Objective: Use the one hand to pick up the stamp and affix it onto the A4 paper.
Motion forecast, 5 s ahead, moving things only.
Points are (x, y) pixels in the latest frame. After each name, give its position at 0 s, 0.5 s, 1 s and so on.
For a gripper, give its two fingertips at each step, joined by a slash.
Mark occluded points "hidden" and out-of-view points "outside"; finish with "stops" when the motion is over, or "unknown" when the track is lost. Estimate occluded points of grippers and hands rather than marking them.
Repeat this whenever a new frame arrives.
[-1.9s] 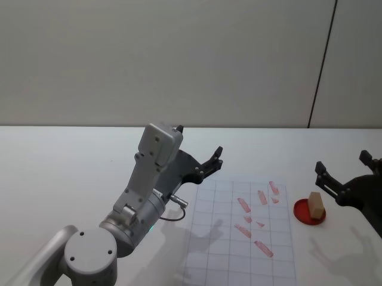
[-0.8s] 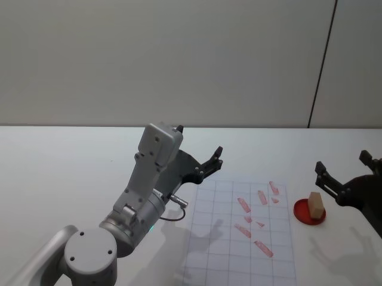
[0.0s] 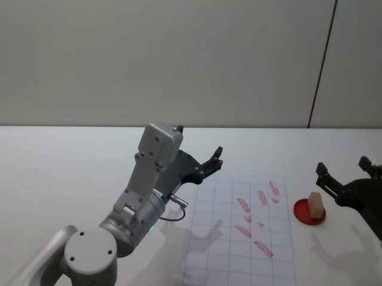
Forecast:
robot's right gripper: (319, 166)/(359, 160) (319, 171)/(356, 172) (312, 177)/(348, 178) (303, 184)/(338, 185) (296, 190)/(331, 191) (295, 196)/(329, 197) (296, 198)/(330, 199) (303, 198)/(323, 199) (310, 199)/(318, 199) stops

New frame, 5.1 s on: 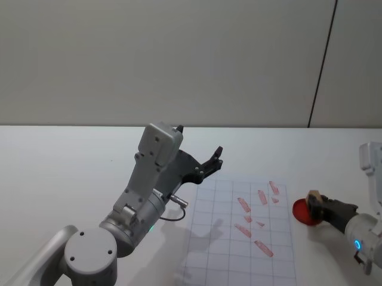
wooden stamp: (315, 203) (314, 187) (305, 170) (285, 163) (263, 166) (252, 171) (245, 172) (241, 175) (239, 178) (238, 183) (236, 186)
robot's right gripper: (309, 197)/(317, 197) (310, 182)/(318, 181) (300, 165)/(307, 164) (279, 160)/(285, 157) (257, 164)/(262, 160) (245, 170)/(250, 165) (238, 171)/(243, 166) (234, 173)/(239, 169) (232, 178)/(237, 173) (232, 184)/(237, 179) (231, 186)/(235, 181)

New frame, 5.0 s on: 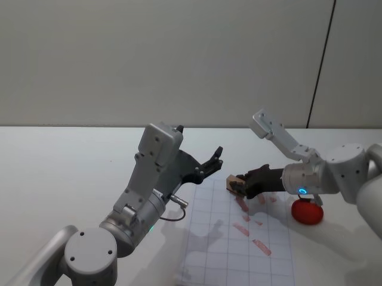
wooden stamp: (236, 186) (235, 185) (235, 185) (241, 176) (249, 165) (258, 161) (267, 159) (261, 163) (257, 166) (254, 169) (249, 174)
robot's right gripper: (231, 186)/(235, 181) (230, 186)/(234, 181) (229, 184)/(233, 179) (230, 183)/(235, 178) (241, 165)/(247, 160) (259, 154)/(265, 149) (260, 158)/(267, 154) (254, 162)/(261, 159) (251, 166)/(257, 162) (247, 167)/(253, 164) (243, 173)/(249, 169)

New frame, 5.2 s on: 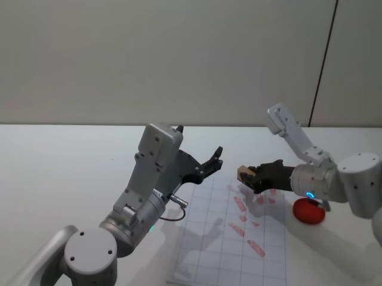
wooden stamp: (248, 176) (239, 178) (236, 182) (235, 184) (235, 184) (237, 181) (242, 171) (253, 161) (268, 168) (279, 175) (287, 184)
robot's right gripper: (241, 175)/(247, 171) (233, 178)/(238, 173) (229, 183)/(234, 178) (229, 183)/(234, 179) (229, 184)/(234, 180) (230, 182)/(235, 178) (236, 170)/(241, 165) (247, 159)/(252, 154) (263, 168)/(270, 164) (273, 174)/(280, 171) (282, 179)/(289, 177)

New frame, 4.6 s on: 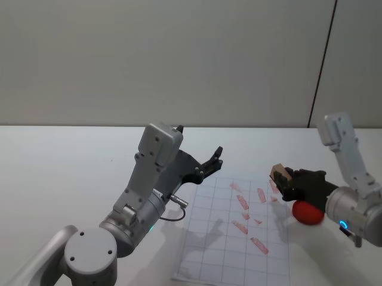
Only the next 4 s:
wooden stamp: (281, 176) (289, 186) (299, 194) (314, 198) (324, 197) (318, 197) (314, 202) (313, 204) (313, 205)
robot's right gripper: (275, 175)/(283, 172) (283, 182)/(291, 180) (293, 193)/(301, 192) (311, 196)/(319, 195) (318, 193)/(326, 192) (313, 193)/(320, 192) (306, 196)/(315, 194) (296, 198)/(320, 192) (290, 192)/(322, 182)

